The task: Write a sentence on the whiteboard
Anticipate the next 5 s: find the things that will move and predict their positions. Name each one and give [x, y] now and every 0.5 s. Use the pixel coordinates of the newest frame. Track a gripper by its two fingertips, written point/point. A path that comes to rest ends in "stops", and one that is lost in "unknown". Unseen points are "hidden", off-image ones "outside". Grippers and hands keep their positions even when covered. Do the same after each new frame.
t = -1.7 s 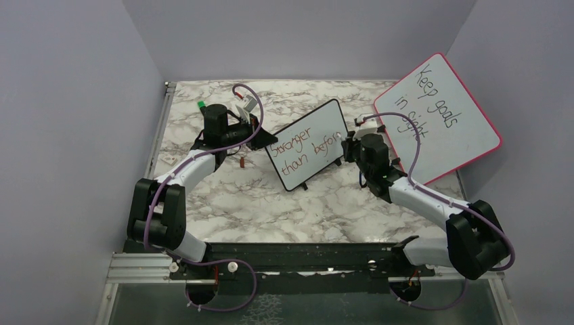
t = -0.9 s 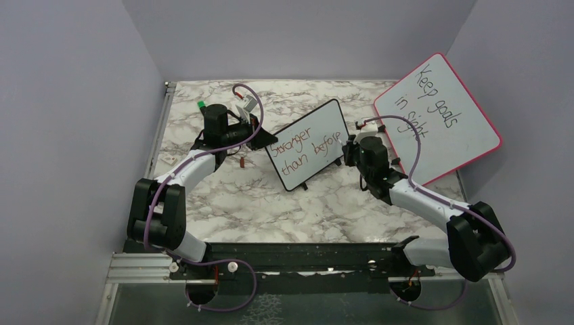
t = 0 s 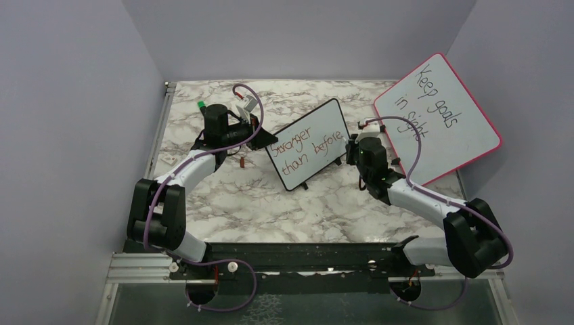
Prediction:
white marker pen: [353, 149] [353, 147] [353, 146] [361, 146] [369, 142] [370, 144] stops
robot's left gripper: [276, 138]/[276, 138] [276, 138]/[276, 138] [276, 138]/[276, 138] [276, 137]/[277, 137] [263, 129]/[274, 132] [231, 128]/[254, 125] [224, 148]/[245, 143] [230, 159]/[243, 157] [238, 163]/[245, 162] [240, 164]/[243, 164] [240, 167]/[241, 167]
robot's right gripper: [348, 145]/[351, 145] [350, 143]/[352, 143] [349, 143]/[351, 143] [356, 138]/[359, 138] [369, 140]/[372, 140] [371, 143]/[373, 143] stops

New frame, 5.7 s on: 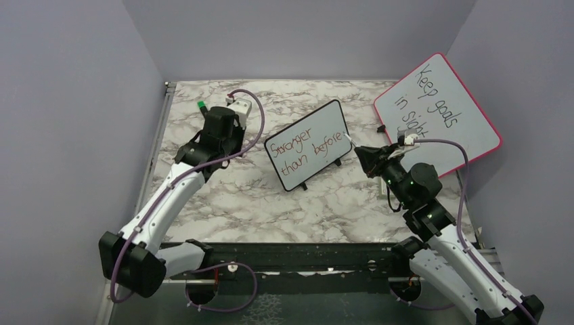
white marker pen: [356, 146] [339, 150] [323, 159] [317, 166] [316, 169] [316, 169] [316, 170] [317, 171] [319, 170] [320, 171] [324, 188]
red marker cap: hidden hidden hidden [292, 165] [293, 168] [294, 168] [296, 169] [300, 169] [301, 167] [303, 168] [308, 187]
robot's left gripper: [238, 141]/[239, 141] [257, 144]/[258, 145] [278, 161]/[278, 162] [286, 166]/[286, 168] [288, 168]/[288, 169] [290, 169]/[290, 171] [293, 168]/[292, 170] [300, 171]/[299, 173] [307, 173]/[306, 175] [315, 171]/[315, 174] [274, 137]/[291, 162]
robot's right gripper: [357, 147]/[359, 146] [343, 150]/[345, 148] [327, 160]/[328, 158] [322, 167]/[323, 164] [321, 170]/[322, 168] [321, 170]/[322, 168] [320, 171]/[321, 169] [319, 171]/[320, 169] [319, 171]/[319, 169] [322, 162]/[323, 161] [322, 184]/[323, 183]

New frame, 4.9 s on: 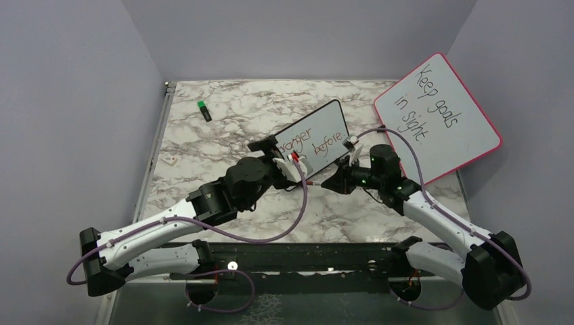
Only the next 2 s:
white marker pen: [325, 185] [321, 202] stops
red marker cap: [309, 183] [307, 201] [314, 191] stops
robot's left gripper: [273, 136]/[290, 161] [216, 119]/[248, 127] [194, 138]/[225, 138] [180, 150]/[211, 148] [163, 161]/[192, 155]
robot's right gripper: [322, 184]/[323, 183] [320, 200]/[321, 200] [322, 199]/[336, 195] [361, 154]/[388, 152] [405, 151]/[437, 156]

